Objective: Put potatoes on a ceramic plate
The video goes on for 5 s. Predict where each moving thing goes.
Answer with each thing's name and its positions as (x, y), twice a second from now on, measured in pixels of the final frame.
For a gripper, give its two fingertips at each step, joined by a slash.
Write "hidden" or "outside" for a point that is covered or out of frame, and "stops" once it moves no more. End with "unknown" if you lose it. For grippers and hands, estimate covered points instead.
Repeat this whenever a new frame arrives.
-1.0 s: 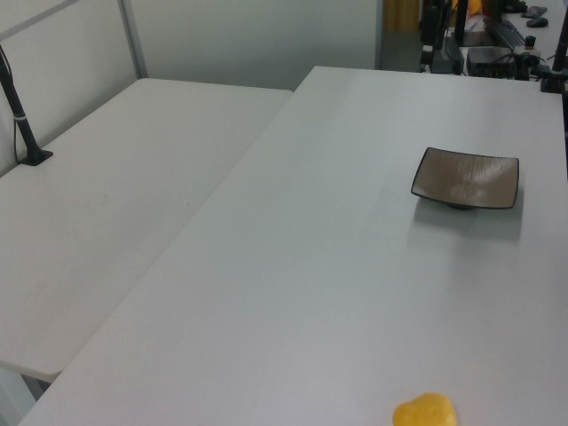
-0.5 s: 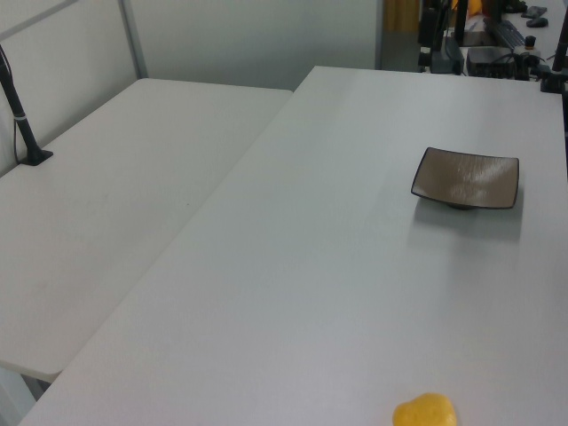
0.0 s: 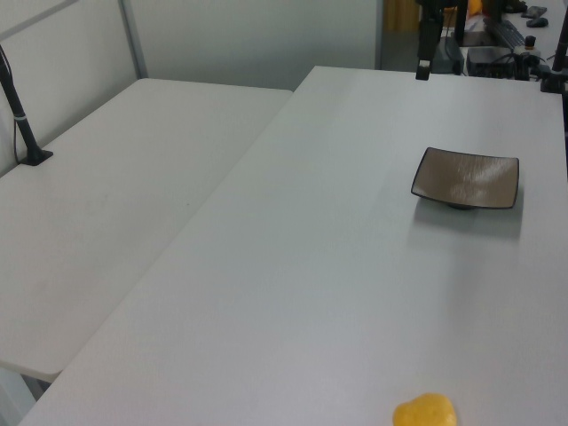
yellow potato: (425, 418) (425, 418) (425, 418) (425, 418) (425, 418) (425, 418) (425, 418) (423, 416) (408, 387) (386, 296) (400, 179)
gripper: (427, 66)/(423, 82) (451, 124)/(470, 148) (488, 206)/(529, 235) (470, 260)/(507, 293) (451, 322)/(483, 361) (440, 371)/(467, 418) (429, 394)/outside (421, 402)/outside (414, 401)/outside (383, 290)/(389, 316) (407, 181)/(405, 201)

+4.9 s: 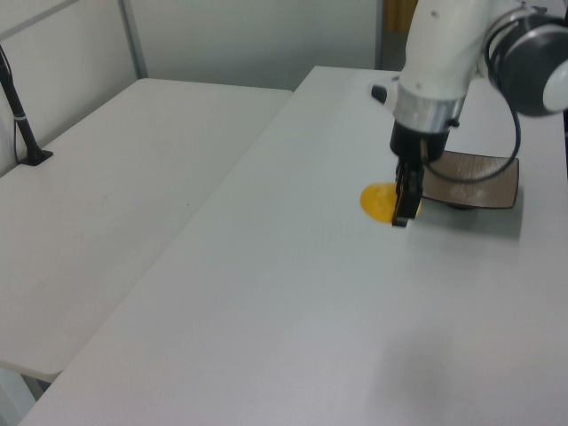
yellow potato: (390, 202) (426, 111) (432, 76) (449, 103) (455, 152) (457, 167) (471, 178) stops
gripper: (399, 206)/(399, 229) (438, 116)/(434, 133) (441, 83)/(437, 97) (461, 107)/(456, 120) (467, 155)/(463, 169) (469, 169)/(464, 184) (460, 151)/(453, 172) (438, 69)/(425, 88) (443, 46)/(430, 64) (432, 47)/(423, 60) (428, 48)/(422, 61)

